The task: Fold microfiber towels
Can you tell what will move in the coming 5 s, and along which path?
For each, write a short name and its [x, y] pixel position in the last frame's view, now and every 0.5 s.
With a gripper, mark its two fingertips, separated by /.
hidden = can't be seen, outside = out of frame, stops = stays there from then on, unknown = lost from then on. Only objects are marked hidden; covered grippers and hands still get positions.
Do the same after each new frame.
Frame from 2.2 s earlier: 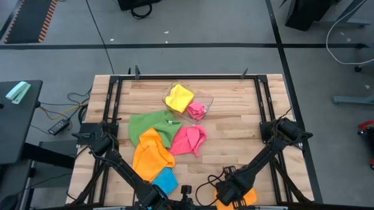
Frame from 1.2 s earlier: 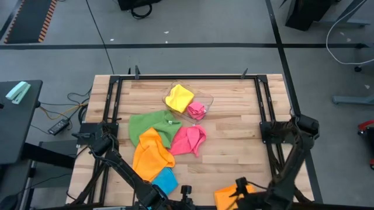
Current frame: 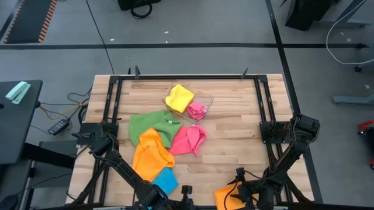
small folded orange towel: [235, 198] [235, 198] [235, 197] [236, 195] [236, 193] [236, 193] [235, 190] [234, 186] [233, 177] [232, 168] [232, 165]
robot's right gripper: [230, 195]/[227, 184] [229, 193]/[226, 182] [231, 206]/[227, 194] [233, 207]/[229, 195] [232, 198]/[228, 187] outside/[230, 198] outside/[235, 207] [234, 208]/[231, 196] [228, 195]/[226, 184] [216, 176]/[217, 166] [217, 163]/[220, 153]

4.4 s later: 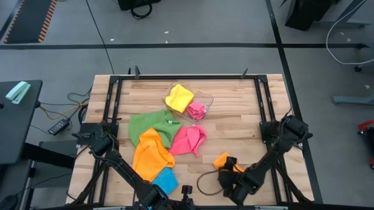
small folded orange towel: [231, 168] [232, 166] [231, 165] [231, 165] [231, 165] [223, 173] [219, 176] stops
robot's right gripper: [218, 178]/[219, 168] [217, 164]/[221, 155] [219, 168]/[220, 158] [236, 176]/[237, 165] [241, 160]/[243, 151] [231, 169]/[233, 159] [232, 178]/[232, 168] [225, 199]/[223, 187] [218, 207]/[216, 197] [216, 200]/[214, 191] [217, 194]/[215, 185]

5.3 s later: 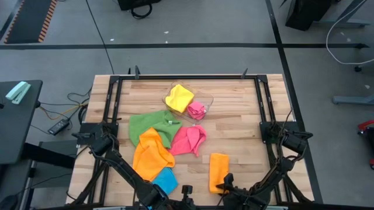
small folded orange towel: [219, 173] [220, 176] [224, 187] [226, 190] [225, 190] [225, 190] [225, 187] [224, 184] stops
robot's left gripper: outside outside outside [213, 192]/[213, 193] [220, 191]/[220, 192] stops
robot's right gripper: [218, 192]/[216, 185] [218, 190]/[218, 188] [226, 207]/[225, 205] [227, 206]/[227, 204] [227, 205]/[226, 203] [226, 202]/[225, 200] [227, 195]/[226, 194] [223, 188]/[223, 186] [221, 186]/[221, 184] [222, 188]/[222, 181] [224, 190]/[222, 182]

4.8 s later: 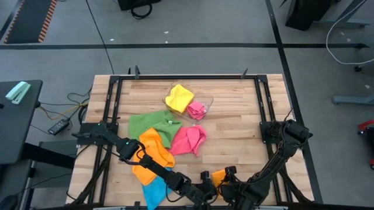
robot's left gripper: [219, 193]/[219, 194] [219, 194]/[219, 194] [219, 194]/[219, 195] [219, 194]/[219, 195] [218, 200]/[218, 200] [219, 193]/[220, 194] [219, 189]/[219, 190] [218, 187]/[219, 187] stops

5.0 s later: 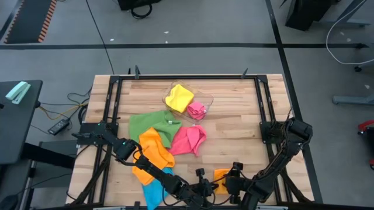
small folded orange towel: [224, 181] [224, 179] [224, 178] [224, 178] [224, 177] [223, 176] [223, 175] [224, 172] [225, 171] [223, 172] [221, 175]
robot's left gripper: [218, 185]/[218, 186] [218, 189]/[218, 190] [218, 190]/[218, 190] [218, 190]/[218, 190] [218, 190]/[218, 190] [218, 189]/[218, 190] [217, 180]/[218, 180] [219, 176]/[219, 177] [220, 177]/[220, 177] [221, 174]/[221, 175] [224, 174]/[224, 175]
robot's right gripper: [223, 183]/[224, 175] [223, 181]/[224, 172] [223, 181]/[224, 172] [224, 177]/[225, 168] [223, 175]/[225, 167] [222, 171]/[226, 164] [225, 175]/[227, 167] [234, 162]/[236, 155] [235, 156]/[238, 149] [231, 168]/[233, 161] [227, 174]/[229, 167]

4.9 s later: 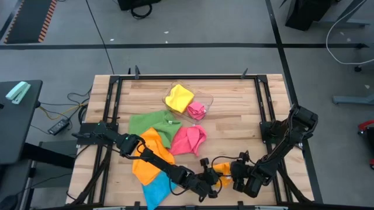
small folded orange towel: [221, 174] [220, 175] [218, 176] [217, 176] [217, 177] [217, 177] [215, 177] [212, 178] [210, 177] [207, 177] [206, 177]
robot's left gripper: [222, 173]/[223, 174] [224, 178]/[224, 179] [224, 181]/[224, 182] [218, 186]/[219, 189] [215, 188]/[216, 192] [221, 196]/[221, 200] [217, 183]/[218, 188] [206, 189]/[206, 193] [201, 181]/[203, 188] [203, 179]/[206, 190] [205, 176]/[208, 183]
robot's right gripper: [228, 174]/[229, 167] [226, 177]/[228, 169] [226, 177]/[228, 169] [226, 176]/[228, 168] [226, 176]/[228, 168] [226, 176]/[228, 168] [224, 177]/[226, 169] [217, 177]/[219, 170] stops

